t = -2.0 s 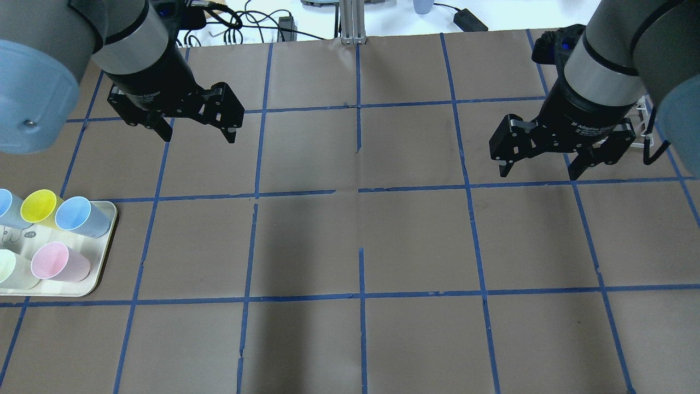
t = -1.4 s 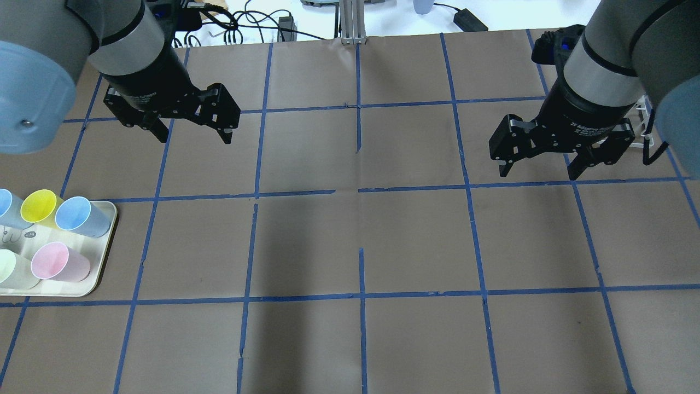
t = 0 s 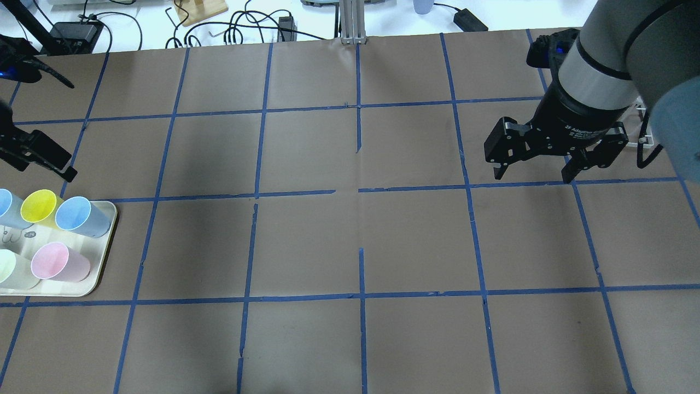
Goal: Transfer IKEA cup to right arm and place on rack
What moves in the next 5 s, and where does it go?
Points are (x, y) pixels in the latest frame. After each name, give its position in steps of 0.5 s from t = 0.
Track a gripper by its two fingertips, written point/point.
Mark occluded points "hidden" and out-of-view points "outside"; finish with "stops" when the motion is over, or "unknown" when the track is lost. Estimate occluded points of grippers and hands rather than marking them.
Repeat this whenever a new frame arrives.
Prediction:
white plastic cup: hidden hidden hidden hidden hidden hidden hidden hidden hidden (19, 156) (89, 124)
robot's left gripper: (28, 170)/(71, 179) outside/(12, 199) outside outside outside outside outside outside outside (7, 176)/(7, 176) (96, 140)/(96, 140)
robot's right gripper: (500, 174)/(562, 178) (494, 168)/(555, 173) (440, 120)/(485, 138) (406, 66)/(431, 105) (392, 69)/(400, 111) (388, 71)/(394, 113) (389, 65)/(390, 108) (388, 71)/(387, 114) (390, 63)/(385, 108) (389, 65)/(385, 110) (383, 71)/(379, 116)

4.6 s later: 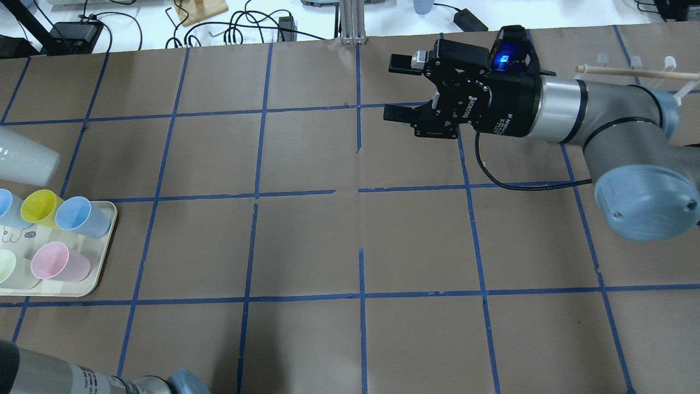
white plastic cup: (19, 156) (109, 114) (197, 96) (263, 80) (301, 77) (337, 74) (348, 77) (349, 79) (348, 80) (350, 77) (354, 67)
robot's left gripper: (26, 167)/(25, 167) (119, 132)/(119, 131) (212, 115)/(211, 113) (278, 97)/(278, 96) (332, 89)/(332, 88) (352, 90)/(352, 88) (354, 95)/(354, 93) (354, 98)/(354, 96) (354, 99)/(354, 97) (354, 103)/(352, 90) (339, 114)/(331, 64)
robot's right gripper: (389, 65)/(384, 110) (381, 72)/(377, 117) (380, 73)/(376, 120) (374, 78)/(371, 125) (368, 79)/(366, 127) (364, 68)/(361, 119) (366, 59)/(361, 112) (365, 56)/(360, 108) (360, 62)/(357, 102) (362, 60)/(358, 100) (367, 49)/(363, 90)

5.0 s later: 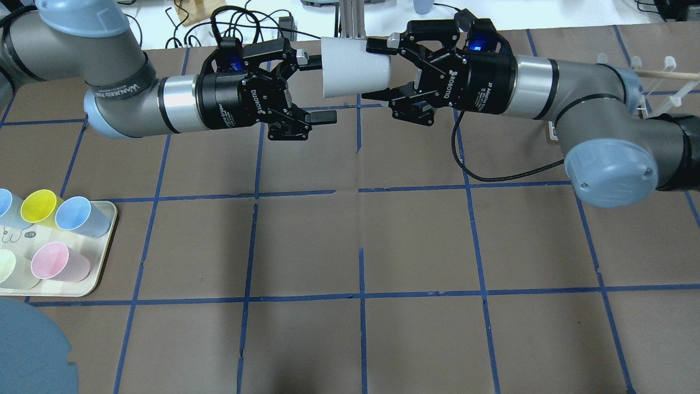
white plastic cup: (354, 67) (394, 37) (413, 87) (458, 124) (526, 133) (570, 121) (594, 101) (614, 95) (614, 101) (609, 108) (604, 116)
robot's left gripper: (337, 113)/(329, 63) (276, 101)/(256, 45) (256, 88)/(232, 28) (233, 137)/(218, 93) (211, 162)/(225, 137) (222, 155)/(259, 145) (192, 138)/(244, 135) (165, 121)/(224, 119) (164, 133)/(222, 130) (159, 119)/(217, 113) (159, 118)/(217, 112)
robot's right gripper: (368, 47)/(364, 89) (412, 8)/(401, 54) (411, 62)/(416, 98) (451, 110)/(475, 133) (522, 127)/(556, 132) (565, 114)/(598, 109) (587, 89)/(619, 80) (610, 87)/(641, 78) (608, 94)/(638, 85) (602, 100)/(631, 92) (596, 108)/(624, 101)

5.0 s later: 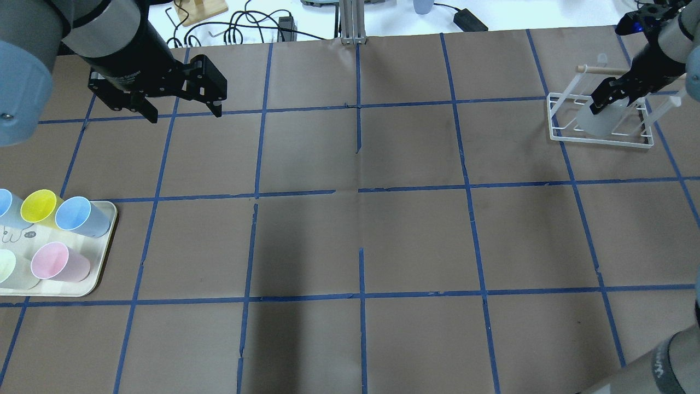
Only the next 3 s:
robot's left gripper: (160, 118)/(217, 112) (164, 122)/(221, 113) (170, 124)/(226, 113) (170, 127)/(226, 119) (167, 130)/(223, 126) stops
robot's right gripper: (596, 109)/(624, 102) (596, 113)/(624, 107) (603, 104)/(643, 96) (621, 88)/(669, 84) (562, 96)/(619, 94) (504, 144)/(565, 139) (505, 168)/(567, 162)

